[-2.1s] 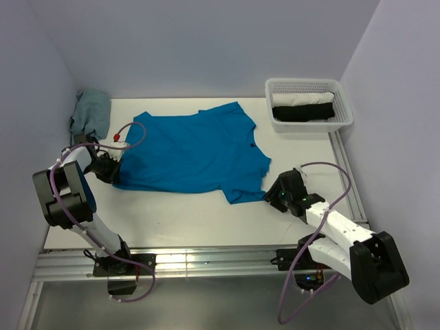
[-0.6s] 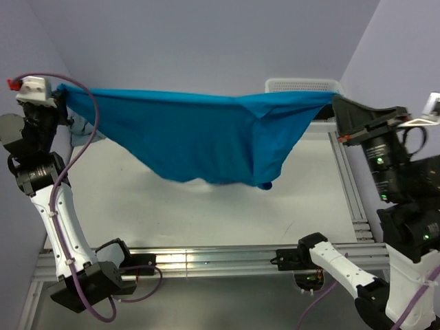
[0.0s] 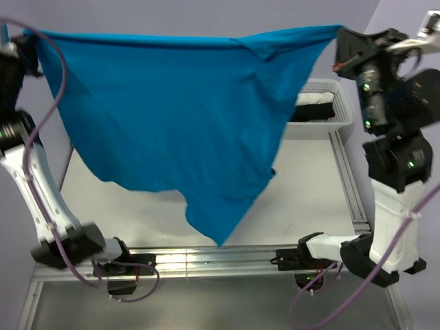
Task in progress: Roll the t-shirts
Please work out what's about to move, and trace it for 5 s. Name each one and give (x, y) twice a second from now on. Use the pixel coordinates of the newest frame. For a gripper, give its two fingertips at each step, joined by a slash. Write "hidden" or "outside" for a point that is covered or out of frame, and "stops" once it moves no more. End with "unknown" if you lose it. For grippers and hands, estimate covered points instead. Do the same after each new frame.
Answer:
blue t-shirt: (184, 115) (244, 115) (180, 127) (185, 132) (192, 136) (190, 136) (187, 137) (188, 141) (191, 148) stops
robot's left gripper: (33, 35)/(33, 35) (129, 128)/(129, 128) (67, 98)/(67, 98) (82, 120)/(82, 120) (104, 97)/(104, 97) (93, 45)/(93, 45) (104, 108)/(104, 108) (117, 177)/(118, 177) (105, 180)/(112, 181) (106, 170)/(114, 172) (120, 140)/(124, 140)
robot's right gripper: (343, 27)/(343, 27) (345, 48)/(345, 48) (293, 64)/(293, 64) (368, 69)/(368, 69) (282, 23)/(282, 23) (290, 11)/(290, 11) (281, 95)/(281, 95) (262, 181)/(262, 181) (274, 187)/(274, 187) (278, 185)/(278, 185) (278, 185)/(278, 185)

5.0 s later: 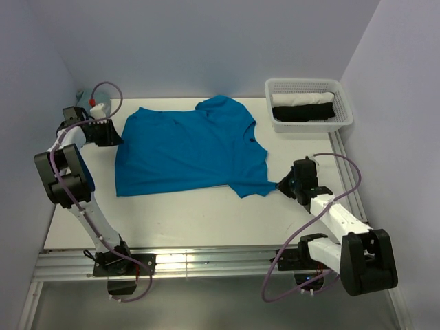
robot's left gripper: (120, 142)/(124, 142) (120, 167)/(126, 167) (121, 173)/(128, 173) (125, 175)/(129, 175) (127, 176)/(129, 176) (125, 174)/(125, 174) (116, 175)/(116, 175) (116, 180)/(116, 180) (116, 180)/(116, 180) (116, 180)/(116, 180) (114, 176)/(114, 176)
robot's right gripper: (278, 185)/(278, 185) (278, 190)/(278, 190) (278, 190)/(278, 190) (278, 190)/(278, 190) (278, 191)/(278, 191) (278, 191)/(278, 191) (278, 191)/(278, 191) (272, 193)/(275, 195) (264, 174)/(272, 178) (260, 175)/(266, 180) (270, 168)/(270, 168)

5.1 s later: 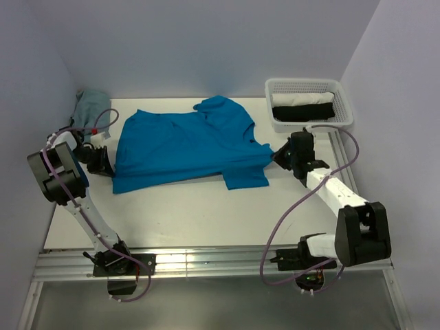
blue t-shirt: (192, 145) (194, 142) (195, 142) (195, 142) (195, 142) (195, 142) (198, 140) (209, 131) (194, 135) (206, 99) (209, 92)
robot's left gripper: (115, 176)/(115, 176) (120, 153)/(120, 153) (107, 148)/(115, 148) (120, 169)/(129, 170) (115, 165)/(125, 166) (122, 166)/(127, 166) (116, 158)/(116, 158) (72, 118)/(72, 118) (64, 80)/(64, 80) (96, 67)/(96, 67) (99, 87)/(99, 87)
robot's right gripper: (273, 156)/(273, 156) (271, 163)/(271, 163) (269, 164)/(269, 164) (269, 165)/(269, 165) (269, 164)/(269, 164) (268, 164)/(268, 164) (272, 154)/(272, 154) (312, 102)/(312, 102) (302, 62)/(302, 62) (276, 35)/(276, 35) (283, 80)/(283, 80)

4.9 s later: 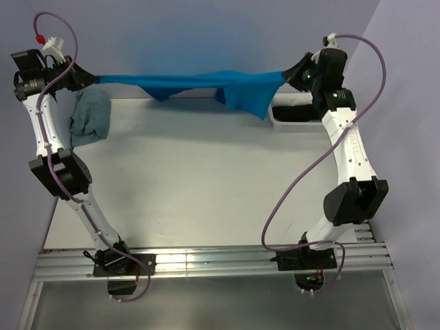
blue t-shirt: (210, 87) (206, 132) (201, 158) (199, 161) stops
robot's left gripper: (97, 79)/(97, 79) (112, 143)/(112, 143) (117, 193)/(117, 193) (113, 201)/(113, 201) (102, 194)/(110, 198) (116, 110)/(125, 112) (149, 110)/(158, 110) (147, 114)/(156, 114) (150, 116)/(158, 116) stops
robot's right gripper: (284, 73)/(284, 73) (279, 122)/(279, 122) (275, 184)/(275, 184) (273, 192)/(273, 192) (275, 195)/(281, 198) (273, 149)/(280, 153) (267, 139)/(274, 144) stops

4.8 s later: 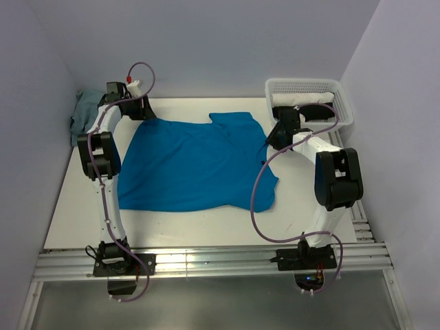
blue t-shirt: (199, 164) (199, 164) (199, 164) (199, 164) (199, 164) (199, 164) (198, 164) (195, 161) (194, 159) stops
robot's left gripper: (149, 118)/(157, 118) (151, 118)/(157, 118) (155, 116)/(156, 116) (153, 116)/(153, 116) (147, 116)/(154, 116) (153, 118)/(155, 118) (148, 119)/(148, 119) (133, 110)/(133, 110) (131, 117)/(131, 117) stops
robot's right gripper: (268, 142)/(274, 146) (268, 141)/(274, 145) (265, 137)/(272, 141) (266, 139)/(271, 142) (266, 139)/(270, 142) (266, 139)/(271, 142) (273, 143)/(273, 143) (276, 141)/(276, 141) (275, 138)/(275, 138) (278, 146)/(285, 152) (266, 176)/(268, 179)

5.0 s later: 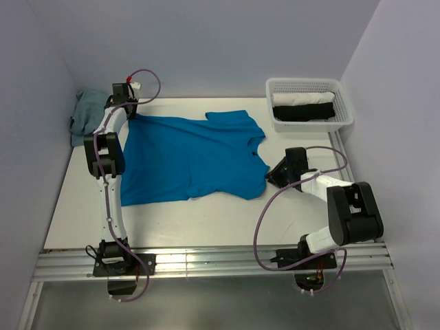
robot's left gripper: (131, 116)/(131, 116) (131, 116)/(131, 116) (131, 116)/(131, 116) (131, 116)/(131, 116) (131, 117)/(131, 117) (125, 115)/(135, 117) (100, 137)/(109, 138) (119, 184)/(125, 186) (124, 189)/(130, 192) (125, 192)/(128, 194) (126, 189)/(126, 189)
robot's right gripper: (266, 176)/(268, 179) (255, 169)/(258, 172) (257, 171)/(258, 172) (274, 171)/(274, 171) (278, 181)/(278, 181) (275, 176)/(277, 177) (270, 168)/(280, 173) (276, 165)/(287, 172) (267, 187)/(278, 194) (257, 194)/(267, 200) (258, 188)/(258, 188)

